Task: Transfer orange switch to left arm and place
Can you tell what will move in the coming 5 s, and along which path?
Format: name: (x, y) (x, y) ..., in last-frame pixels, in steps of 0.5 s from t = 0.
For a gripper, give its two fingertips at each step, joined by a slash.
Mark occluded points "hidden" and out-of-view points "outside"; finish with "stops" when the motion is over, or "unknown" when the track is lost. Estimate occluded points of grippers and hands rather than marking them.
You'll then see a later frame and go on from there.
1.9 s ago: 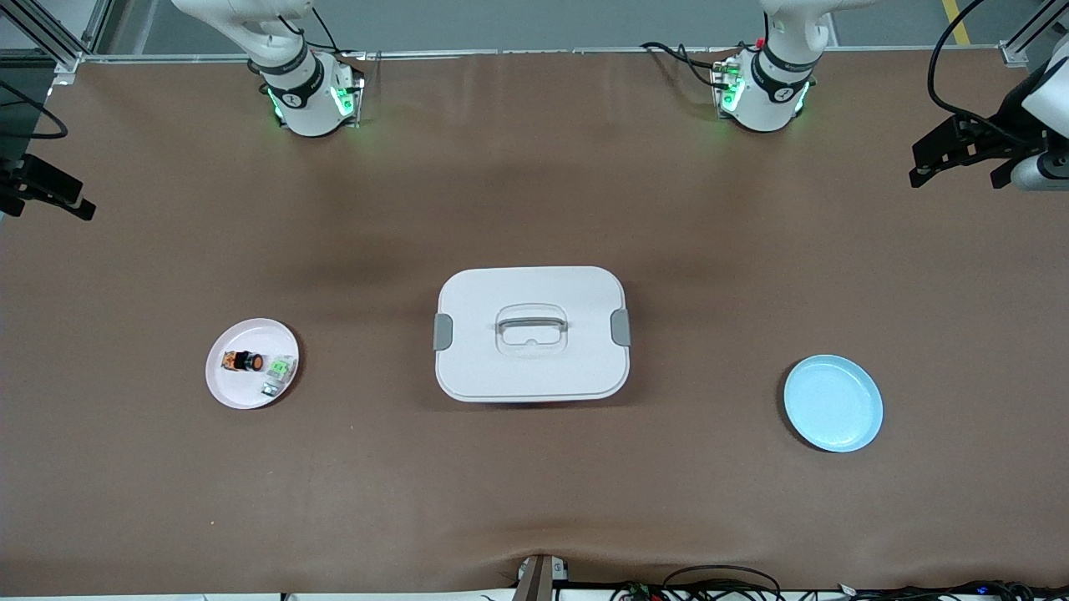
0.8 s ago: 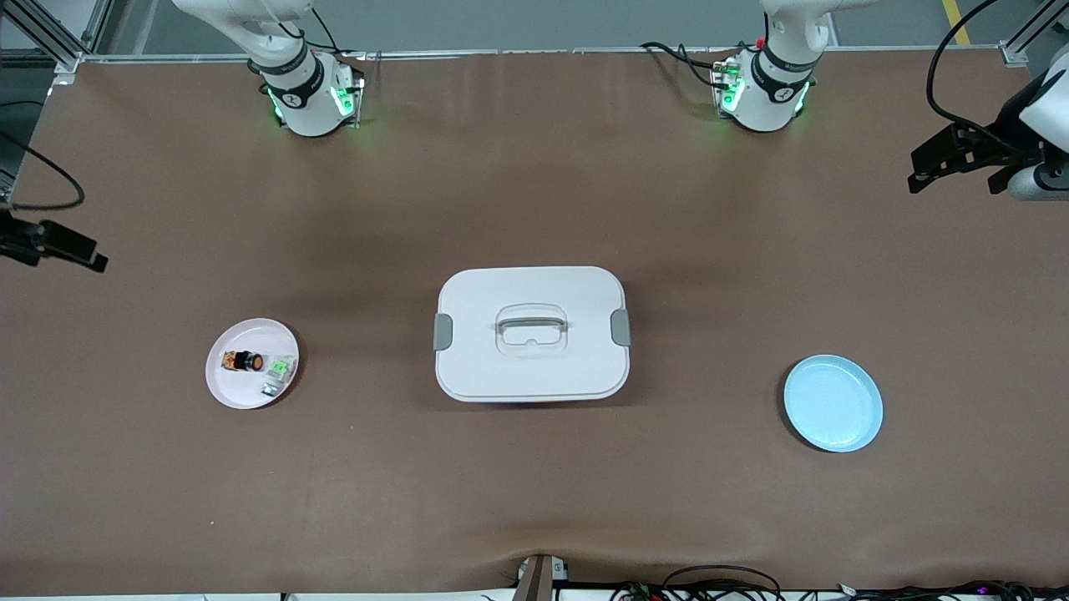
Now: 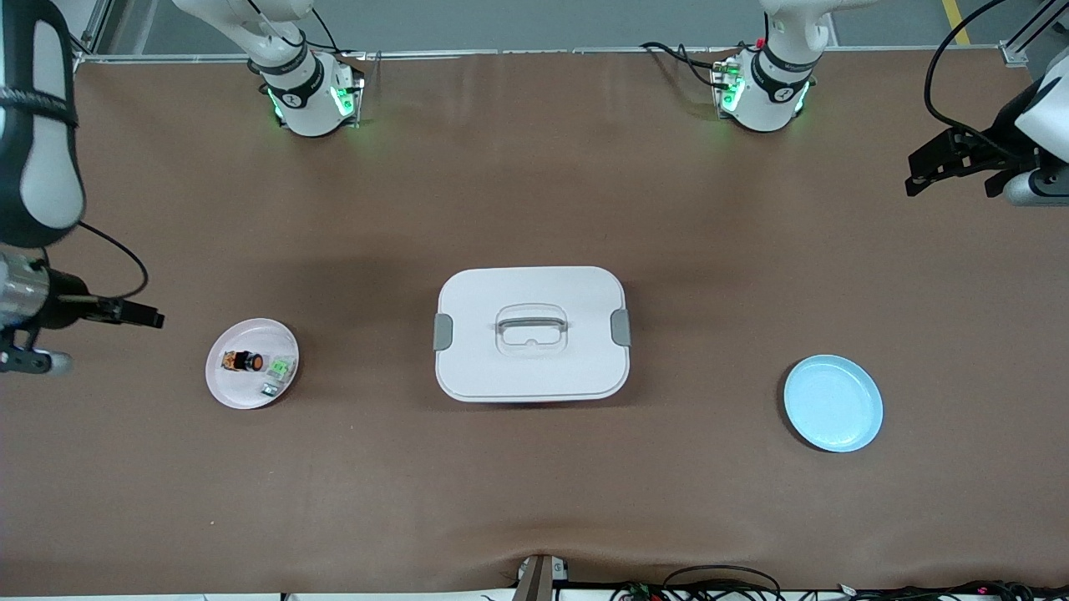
orange and black switch: (242, 361) (242, 361) (242, 361) (242, 361) (242, 361) (242, 361) (242, 361) (242, 361) (242, 359) (242, 354) (245, 339)
robot's right gripper: (108, 316)/(160, 323) (157, 350)/(203, 357) (188, 356)/(231, 363) (206, 364)/(248, 369) (213, 363)/(254, 368) (218, 360)/(259, 364) (218, 359)/(258, 363) (218, 359)/(258, 363) (225, 360)/(255, 364) (229, 352)/(258, 357) (228, 333)/(255, 344)

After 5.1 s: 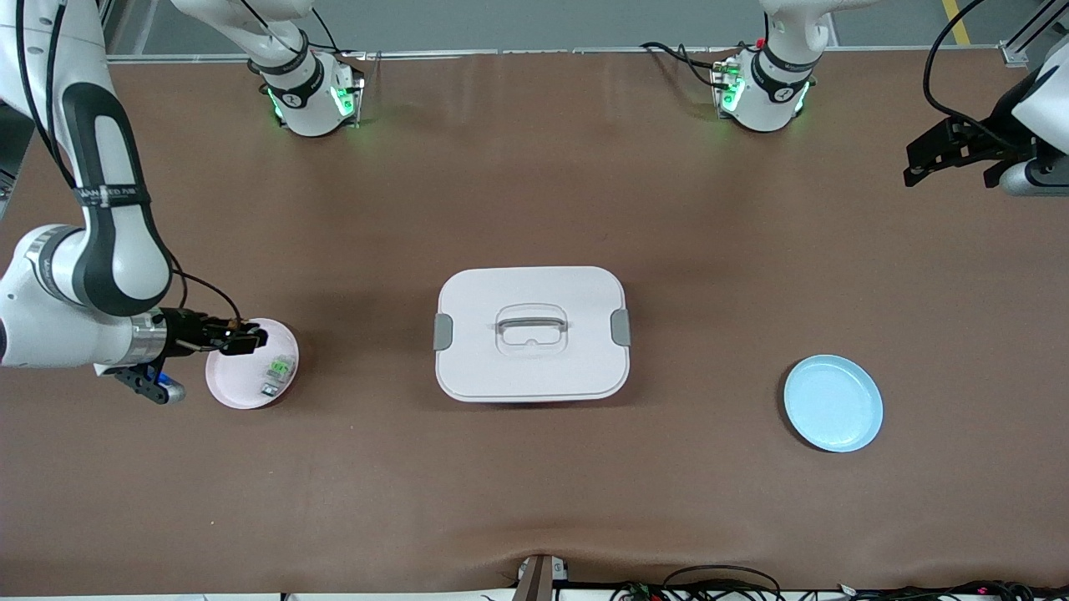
orange and black switch: (246, 336) (297, 312) (380, 292) (468, 273) (552, 265) (590, 252) (601, 245) (611, 239) (620, 234) stops
robot's left gripper: (909, 180)/(982, 181) (911, 182)/(984, 182) (891, 186)/(962, 189) (809, 187)/(872, 203) (750, 214)/(801, 238) (721, 232)/(762, 254) (664, 244)/(706, 255) (633, 237)/(672, 248) (617, 229)/(652, 240) (618, 232)/(634, 237) (618, 232)/(635, 237)
robot's right gripper: (237, 325)/(263, 338) (287, 296)/(309, 321) (386, 270)/(402, 308) (469, 249)/(479, 293) (559, 248)/(560, 294) (597, 237)/(595, 284) (617, 226)/(612, 274) (630, 223)/(624, 272) stops

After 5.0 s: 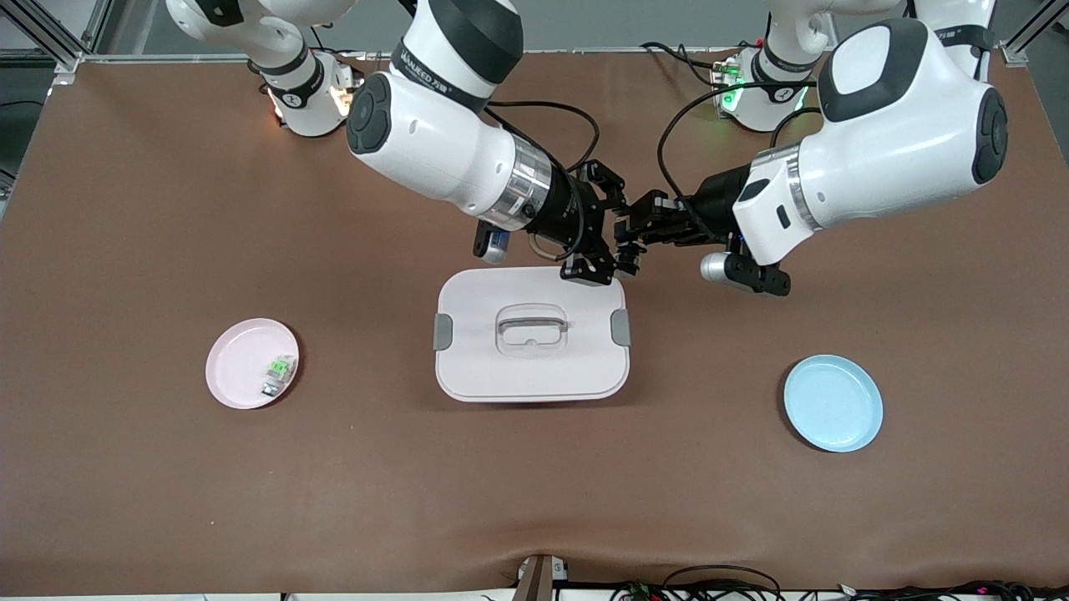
orange and black switch: (623, 234) (637, 253) (666, 281) (706, 307) (752, 322) (797, 334) (823, 345) (842, 362) (847, 378) (850, 385) (845, 394)
robot's left gripper: (618, 232)/(634, 237) (625, 239)/(641, 244) (655, 267)/(673, 271) (695, 293)/(714, 297) (753, 308)/(772, 314) (797, 316)/(816, 324) (822, 324)/(840, 335) (844, 344)/(860, 357) (851, 364)/(863, 380) (856, 375)/(864, 392) (852, 389)/(858, 406)
robot's right gripper: (637, 221)/(631, 270) (635, 214)/(626, 280) (598, 200)/(615, 258) (540, 193)/(592, 212) (488, 205)/(545, 217) (348, 257)/(404, 251) (224, 286)/(288, 274) (157, 277)/(229, 272) (127, 268)/(205, 266) (86, 251)/(157, 253) (76, 248)/(144, 253)

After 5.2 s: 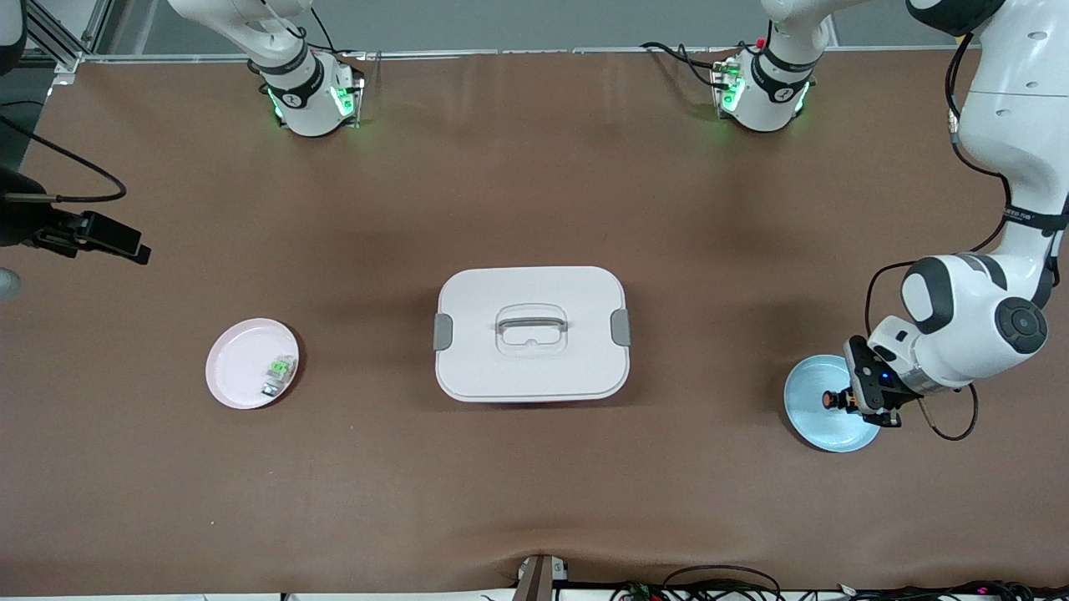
robot's left gripper: (848, 393)/(853, 410) (845, 398)/(847, 414) (843, 397)/(845, 413) (849, 388)/(855, 414) (853, 381)/(865, 426) (869, 374)/(886, 422) (879, 354)/(911, 401) (876, 332)/(922, 373) (883, 320)/(940, 348) (887, 300)/(951, 312) (900, 282)/(965, 274)
robot's right gripper: (80, 250)/(145, 256) (83, 232)/(147, 237) (58, 227)/(120, 237) (67, 234)/(128, 244) (65, 238)/(126, 248) (57, 238)/(122, 243) (61, 235)/(127, 238) (50, 238)/(119, 240) (49, 238)/(119, 240) (40, 234)/(110, 237) (43, 228)/(113, 231)

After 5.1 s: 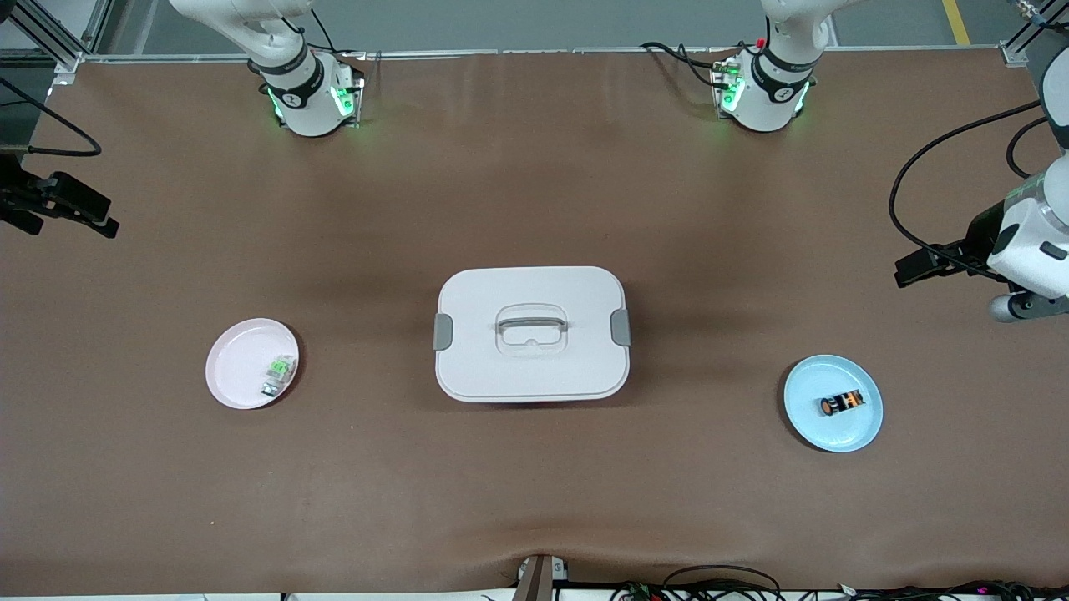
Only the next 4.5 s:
robot's left gripper: (901, 280)/(965, 268) (931, 261)/(996, 243) (951, 249)/(1019, 229) (952, 240)/(1021, 222) (930, 232)/(1002, 217) (925, 220)/(998, 208) (910, 206)/(982, 200) (906, 198)/(979, 199) (909, 197)/(982, 199) (915, 195)/(990, 196)

